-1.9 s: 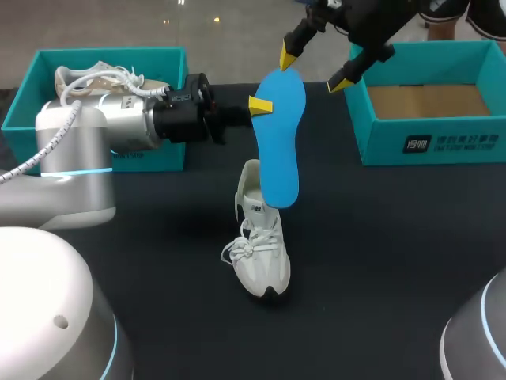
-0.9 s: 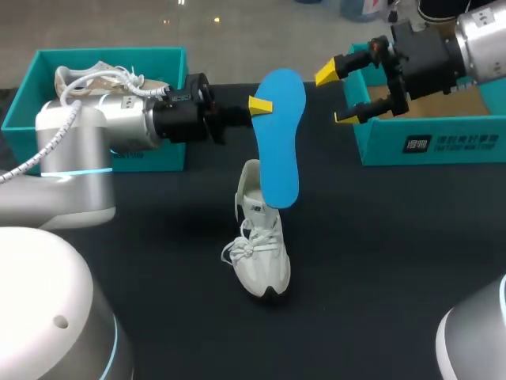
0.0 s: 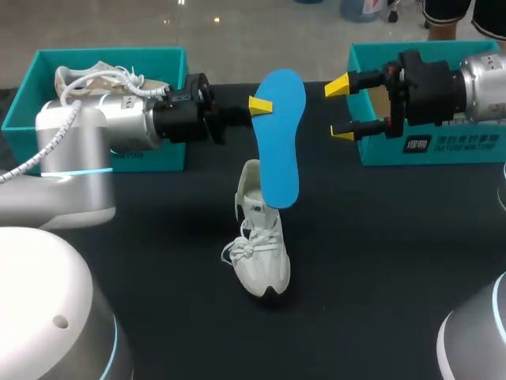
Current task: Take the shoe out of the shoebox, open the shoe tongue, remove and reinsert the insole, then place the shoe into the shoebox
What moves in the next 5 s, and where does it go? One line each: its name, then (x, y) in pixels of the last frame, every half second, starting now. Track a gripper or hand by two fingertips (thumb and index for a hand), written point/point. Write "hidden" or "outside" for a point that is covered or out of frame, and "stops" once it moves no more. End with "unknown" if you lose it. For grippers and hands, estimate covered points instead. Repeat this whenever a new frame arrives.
blue and black insole: (279, 133) (277, 133) (274, 121) (271, 108) (271, 107) (270, 94) (267, 95) (267, 97) (274, 100) (280, 104) (288, 105)
left gripper: (272, 107)/(270, 111) (271, 106)/(270, 110) (268, 101)/(267, 105) (265, 97)/(264, 100) (266, 100)/(264, 101) (262, 96)/(260, 94) (260, 100)/(259, 95) (261, 104)/(260, 96) (267, 108)/(267, 101) (273, 112)/(275, 106) (281, 113)/(282, 108)
right gripper: (325, 92)/(331, 132) (323, 93)/(328, 135) (323, 93)/(328, 135) (323, 93)/(328, 135) (323, 93)/(328, 135) (323, 93)/(328, 135) (323, 93)/(328, 134) (322, 93)/(328, 134) (318, 91)/(326, 132) (314, 89)/(323, 131) (306, 93)/(315, 128)

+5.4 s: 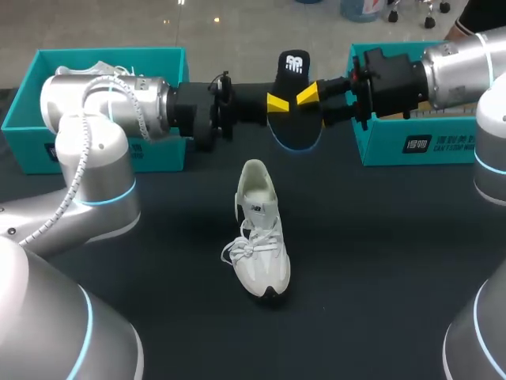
blue and black insole: (295, 104) (294, 103) (300, 103) (303, 104) (303, 102) (297, 94) (290, 85) (285, 79) (282, 81) (279, 83) (277, 87)
left gripper: (288, 112)/(289, 107) (287, 110)/(288, 104) (261, 130)/(263, 98) (219, 138)/(225, 105) (188, 141)/(197, 113) (184, 142)/(194, 115) (180, 143)/(191, 116) stops
right gripper: (297, 100)/(305, 123) (296, 104)/(298, 111) (303, 105)/(304, 112) (305, 106)/(307, 113) (305, 107)/(306, 112) (299, 102)/(300, 108) (293, 98)/(294, 103) (287, 95)/(289, 100) (284, 99)/(286, 103) (282, 103)/(283, 107) (279, 108)/(281, 112)

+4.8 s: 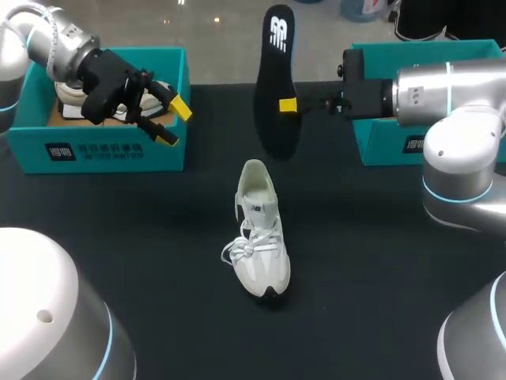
blue and black insole: (277, 85) (275, 90) (272, 98) (267, 109) (264, 115) (262, 116) (257, 120) (250, 127) (252, 135) (255, 146) (259, 159)
right gripper: (280, 105)/(281, 109) (278, 111)/(279, 115) (275, 119)/(277, 123) (271, 130)/(272, 134) (267, 135)/(268, 139) (265, 136)/(267, 140) (260, 140)/(262, 144) (252, 146)/(254, 150) (254, 154)/(255, 158) (257, 165)/(259, 168) (261, 177)/(263, 180)

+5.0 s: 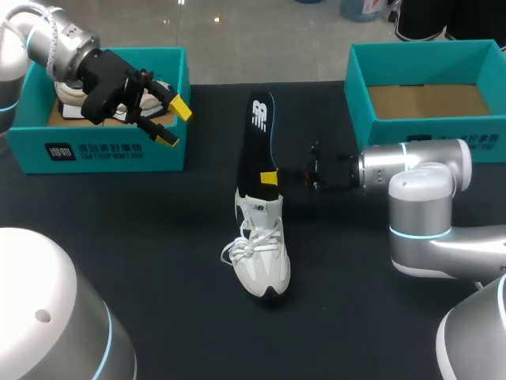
blue and black insole: (259, 159) (258, 170) (258, 171) (258, 174) (258, 182) (259, 189) (257, 187) (258, 201) (257, 200) (256, 201) (257, 205)
right gripper: (261, 177)/(263, 180) (260, 189)/(262, 190) (257, 186)/(259, 181) (254, 176)/(256, 172) (253, 183)/(256, 181) (253, 190)/(255, 189) (249, 180)/(251, 180) (251, 192)/(254, 192) (250, 187)/(253, 184) (253, 181)/(255, 178) (254, 181)/(256, 177)

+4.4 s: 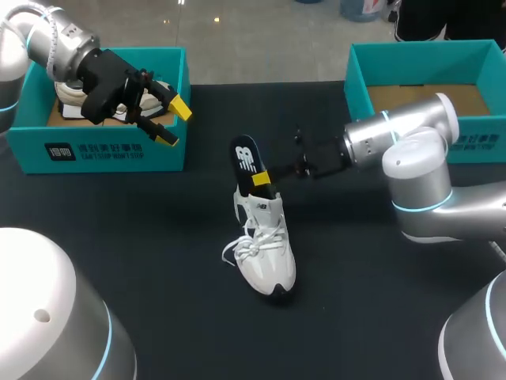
blue and black insole: (256, 200) (257, 204) (258, 208) (259, 211) (261, 217) (262, 222) (262, 222) (262, 222) (263, 227) stops
right gripper: (253, 180)/(255, 178) (254, 181)/(256, 177) (255, 181)/(257, 177) (255, 181)/(258, 176) (258, 188)/(260, 184) (260, 194)/(262, 192) (259, 187)/(261, 183) (257, 181)/(259, 179) (259, 190)/(261, 188) (258, 191)/(260, 188) (255, 184)/(257, 181)
human hand: outside outside outside (414, 35)/(420, 36) outside outside outside (386, 36)/(393, 39) (364, 32)/(370, 36) (353, 30)/(358, 35) (357, 30)/(362, 36)

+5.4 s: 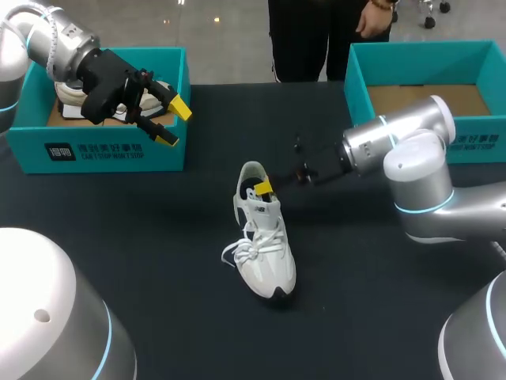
right gripper: (255, 190)/(256, 188) (253, 192)/(255, 189) (251, 188)/(253, 183) (250, 188)/(253, 179) (250, 183)/(256, 173) (249, 180)/(256, 169) (248, 177)/(254, 168) (256, 170)/(257, 169) (260, 169)/(262, 169) (263, 168)/(266, 171) (266, 176)/(271, 178)

